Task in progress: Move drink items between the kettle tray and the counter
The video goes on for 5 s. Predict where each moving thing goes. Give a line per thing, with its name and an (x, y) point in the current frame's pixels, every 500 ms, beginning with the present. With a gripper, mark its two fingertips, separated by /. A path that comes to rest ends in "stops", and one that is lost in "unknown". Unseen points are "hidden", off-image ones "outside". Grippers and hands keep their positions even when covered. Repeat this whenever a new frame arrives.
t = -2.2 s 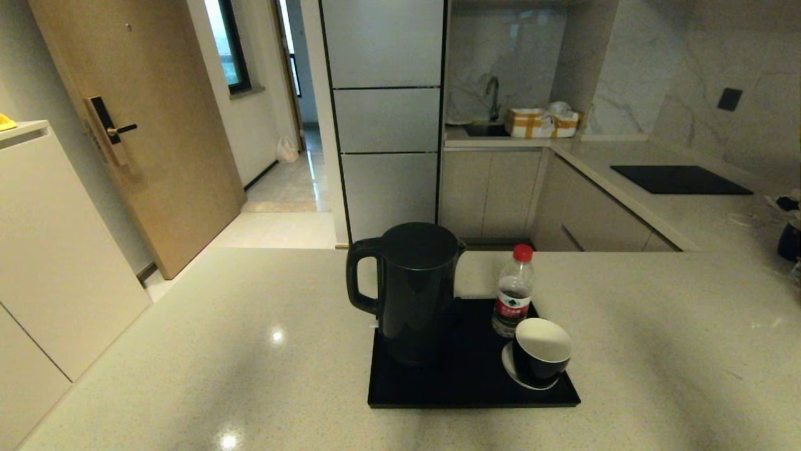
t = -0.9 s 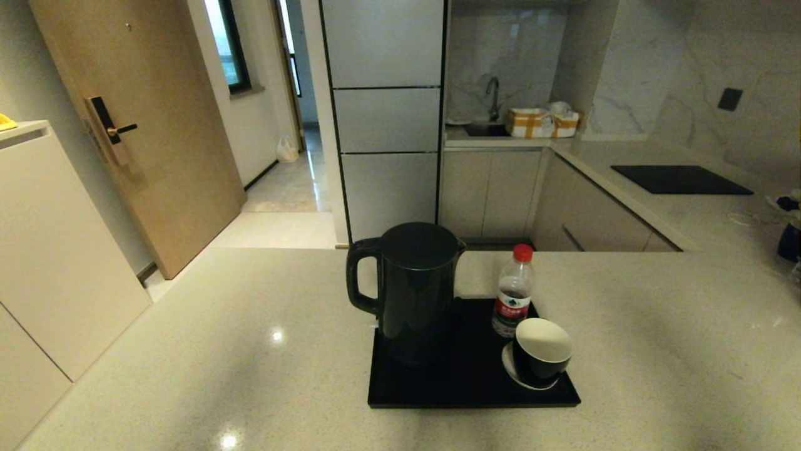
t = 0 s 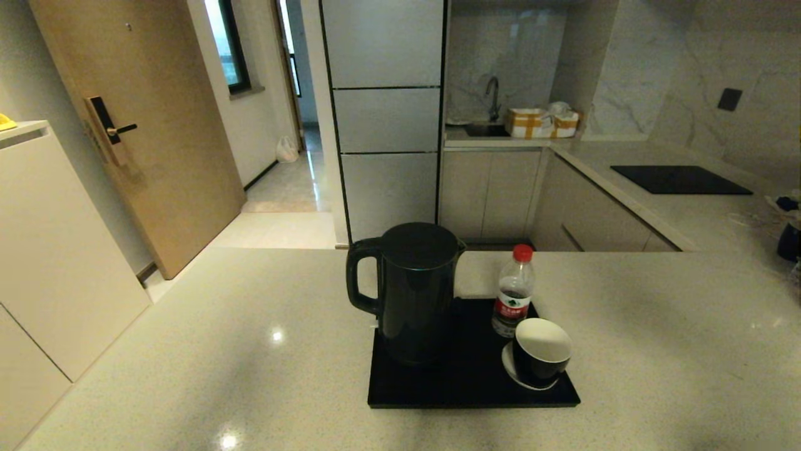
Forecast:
robot's right gripper: outside (676, 446)/(677, 446) (607, 419)/(614, 417) (550, 411)/(582, 400) (537, 412)/(583, 402) (536, 398)/(587, 390) (522, 375)/(573, 366) (514, 360)/(565, 353) (510, 353)/(561, 348) (507, 350)/(557, 345) (511, 349)/(553, 345)

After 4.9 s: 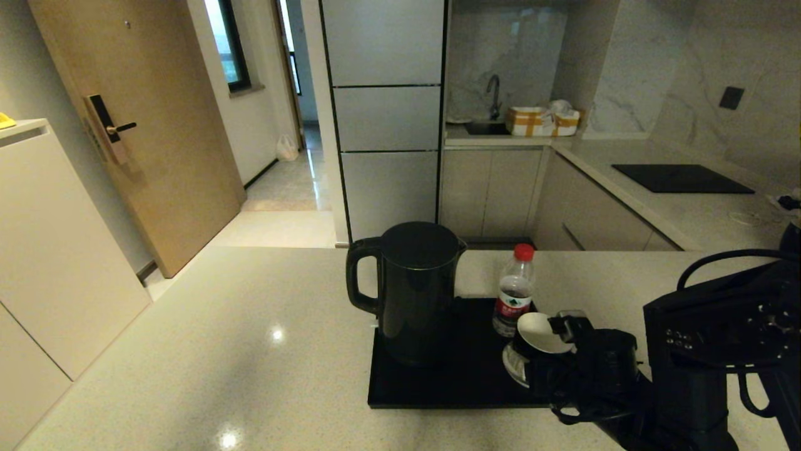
black cup with white interior: (543, 346) (551, 339) (593, 319) (649, 311) (677, 340) (656, 358) (633, 356) stops
robot's right gripper: (510, 349)/(553, 345) (517, 348)/(560, 344) (551, 320)/(598, 321) (625, 306)/(678, 318) (658, 337)/(714, 354) (618, 357)/(671, 368) (596, 363)/(649, 371) (595, 368)/(655, 378) (607, 352)/(671, 362) (672, 258)/(718, 261) outside

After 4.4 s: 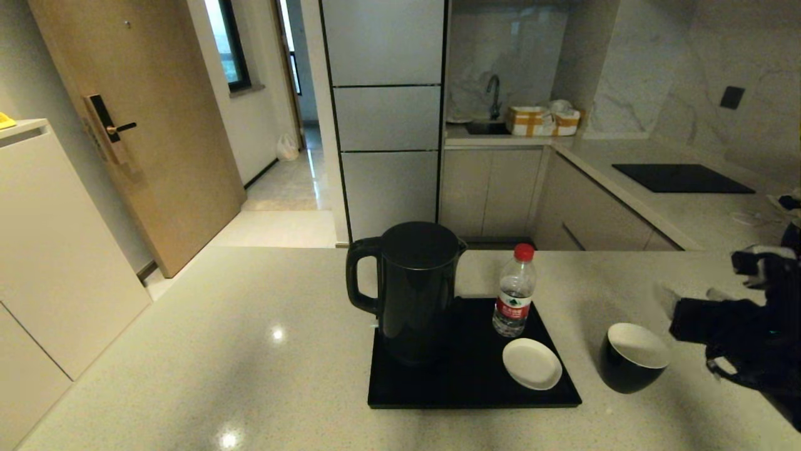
water bottle with red cap: (513, 293) (513, 293) (513, 293) (513, 293) (513, 293) (513, 293) (513, 293) (513, 293) (515, 291) (529, 279) (617, 246)
robot's right gripper: (652, 282)/(704, 286) outside outside outside (608, 317)/(656, 306) (522, 282)/(576, 278) (500, 267)/(554, 268) (490, 267)/(542, 269) (500, 271)/(535, 273) (510, 267)/(536, 268) (601, 223)/(633, 227)

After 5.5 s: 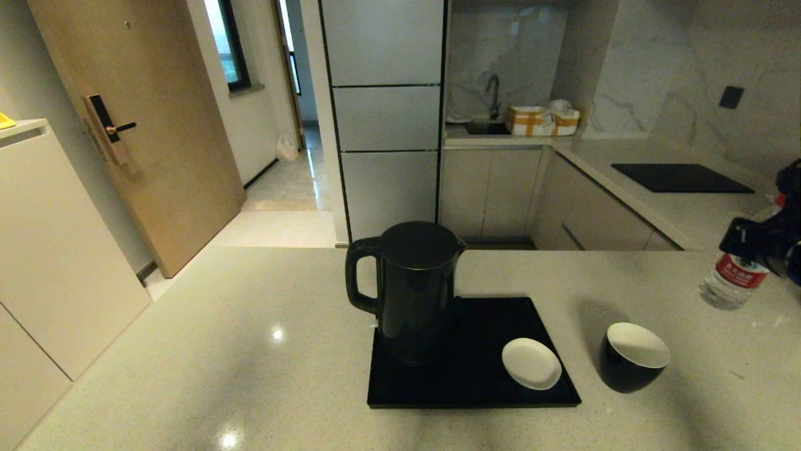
water bottle with red cap: (745, 256) (742, 292) (733, 307) (723, 321) stops
robot's right gripper: (728, 226)/(768, 236) (732, 264)/(769, 275) (707, 294)/(751, 308) (696, 299)/(757, 317) (720, 276)/(791, 294) outside outside outside outside outside outside

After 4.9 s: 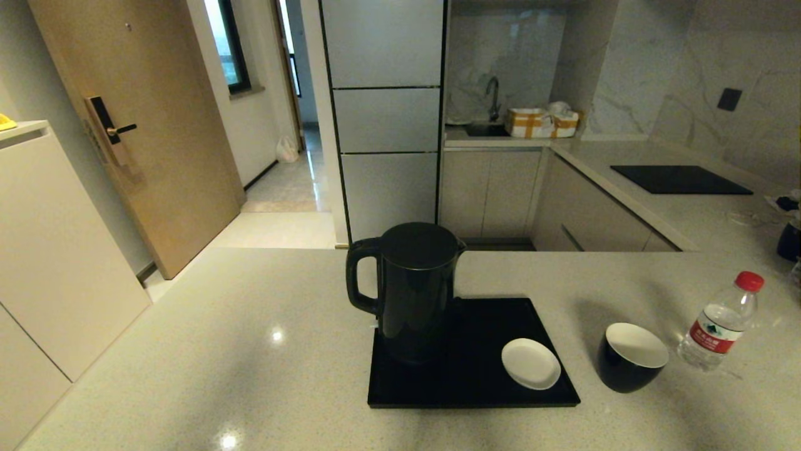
robot's left gripper: outside outside outside outside (166, 421)/(168, 422) (250, 364)/(278, 381) (285, 290)/(331, 298) (306, 280)/(359, 292) (321, 275)/(372, 286) (322, 269)/(370, 278) (332, 267)/(367, 273)

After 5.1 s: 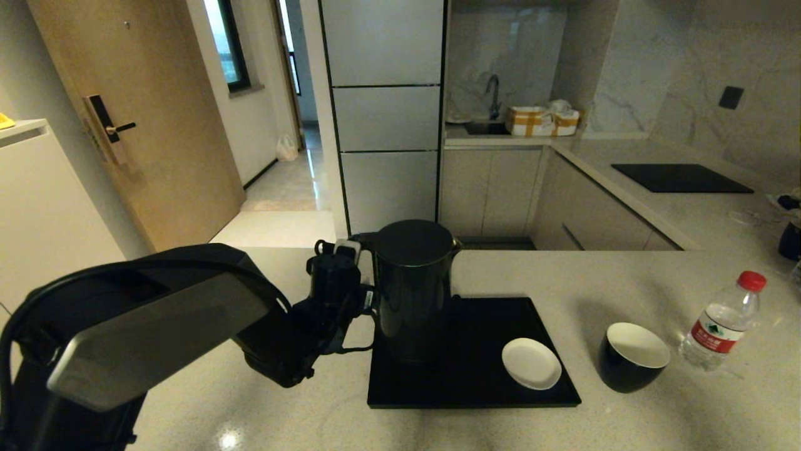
black electric kettle: (405, 289) (404, 291) (404, 286) (373, 282) (337, 279) (308, 293) (282, 310) (257, 326) stops
robot's left gripper: (335, 268)/(363, 273) (344, 270)/(356, 272) (344, 260)/(355, 262) (334, 233)/(346, 233) (280, 241)/(293, 240) (206, 273)/(219, 272) (199, 299)/(212, 299) (195, 322)/(229, 324) (181, 324)/(232, 327) (146, 321)/(212, 324) (60, 259)/(106, 257)

